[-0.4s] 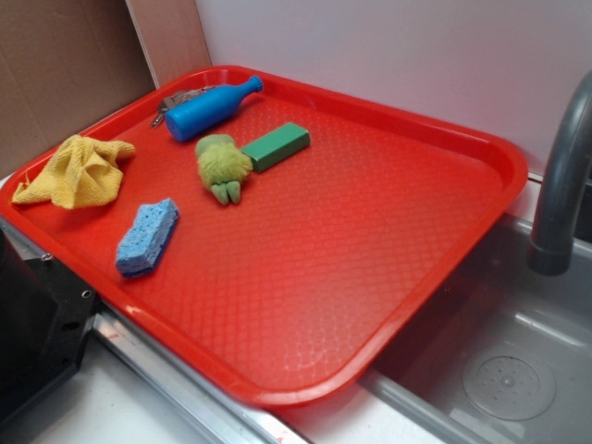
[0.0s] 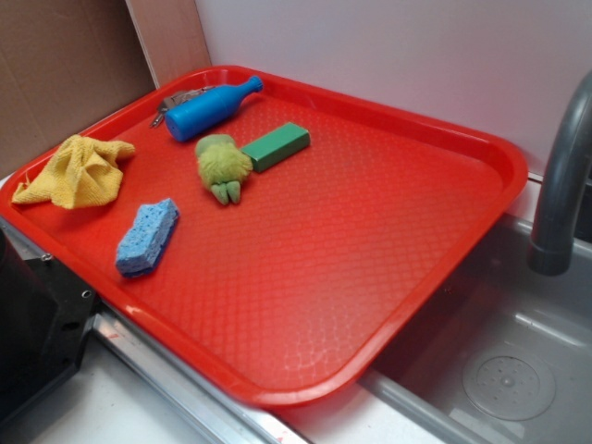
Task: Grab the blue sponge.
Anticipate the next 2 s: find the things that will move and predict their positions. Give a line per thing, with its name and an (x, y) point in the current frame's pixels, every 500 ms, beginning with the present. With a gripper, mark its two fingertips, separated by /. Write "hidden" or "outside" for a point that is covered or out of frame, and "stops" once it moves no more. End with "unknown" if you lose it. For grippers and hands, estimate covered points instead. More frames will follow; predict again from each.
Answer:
blue sponge: (148, 238) (148, 238) (145, 231) (139, 215) (135, 205)
robot's right gripper: outside (73, 84)/(152, 92) (105, 225)/(175, 233) (133, 228)/(197, 239) (146, 119)/(175, 129)

